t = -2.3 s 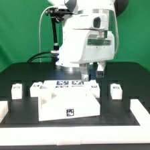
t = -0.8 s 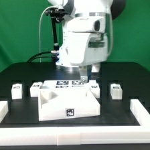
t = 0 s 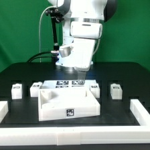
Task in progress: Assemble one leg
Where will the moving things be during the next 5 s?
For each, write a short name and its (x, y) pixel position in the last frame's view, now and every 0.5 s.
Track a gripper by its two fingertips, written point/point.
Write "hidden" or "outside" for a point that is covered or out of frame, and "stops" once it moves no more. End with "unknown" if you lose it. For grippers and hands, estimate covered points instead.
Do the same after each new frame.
white square tabletop: (67, 103) (67, 103) (67, 103) (67, 103) (67, 102) (67, 102) (68, 102) (68, 108) (84, 112) (98, 114) (105, 115)
gripper: (81, 84)/(82, 79) (69, 87)/(65, 80) (62, 91)/(59, 83) (61, 96)/(58, 88) (60, 95)/(58, 90) (59, 93)/(59, 92) (59, 93)/(59, 92) (57, 100)/(57, 100) (81, 101)/(81, 100) (93, 104)/(93, 103) (98, 105)/(98, 104)

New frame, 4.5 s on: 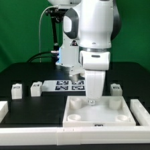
white square tabletop: (98, 114) (105, 115) (107, 116) stops
gripper: (93, 104)/(93, 103) (98, 105)/(98, 104) (99, 108)/(97, 100) (99, 109)/(97, 100) (95, 90)/(96, 84) (93, 86)/(98, 81) (87, 85)/(105, 82) (98, 83)/(119, 82) (102, 82)/(123, 81) (98, 78)/(118, 76) (108, 80)/(128, 78)

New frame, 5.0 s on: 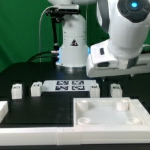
white table leg: (116, 91) (116, 91) (116, 91) (117, 91) (117, 91) (117, 91) (119, 79) (120, 75) (120, 75) (119, 78) (116, 82)
gripper: (108, 80)/(128, 78) (110, 87)/(130, 85) (109, 90)/(128, 89) (108, 91)/(127, 90) (113, 91)/(122, 91) (113, 91)/(122, 90) (114, 71)/(123, 70) (116, 75)/(125, 75) (114, 74)/(124, 73) (117, 75)/(127, 74) (110, 84)/(121, 83)

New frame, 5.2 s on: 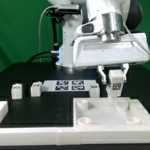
white square tabletop: (107, 116) (107, 116) (107, 116) (107, 116) (107, 116) (105, 115) (104, 114) (103, 114) stops
white table leg: (115, 84) (123, 89) (137, 93) (137, 96) (138, 100) (136, 104) (131, 105) (129, 105) stops
gripper: (109, 84)/(120, 83) (114, 89)/(125, 88) (129, 91)/(141, 89) (132, 92)/(144, 91) (133, 97)/(145, 95) (129, 102)/(141, 101) (124, 105)/(136, 104) (121, 106)/(133, 104) (114, 108)/(139, 104) (111, 107)/(138, 103) (112, 98)/(139, 95)

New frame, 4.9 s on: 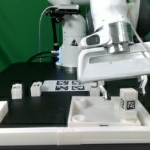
white square tabletop: (102, 114) (102, 114) (102, 114) (102, 114) (103, 114) (106, 115) stops
white table leg: (128, 105) (128, 105) (128, 105) (127, 105) (127, 105) (131, 105) (132, 105) (134, 106) stops
gripper: (111, 99)/(138, 96) (116, 102)/(144, 96) (113, 103)/(141, 97) (117, 103)/(135, 99) (119, 102)/(132, 99) (125, 100)/(138, 100) (130, 100)/(137, 102) (126, 99)/(143, 102) (120, 101)/(149, 100) (121, 103)/(148, 98) (128, 102)/(140, 100)

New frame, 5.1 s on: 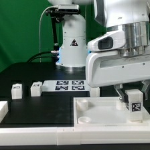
gripper: (128, 102)/(140, 100) (126, 101)/(139, 101) (129, 100)/(138, 102) (131, 100)/(140, 102) (124, 101)/outside (123, 103)/outside (123, 104)/(147, 100) (128, 103)/(141, 101) (126, 102)/(138, 103) (129, 101)/(135, 104) (123, 101)/(142, 104)

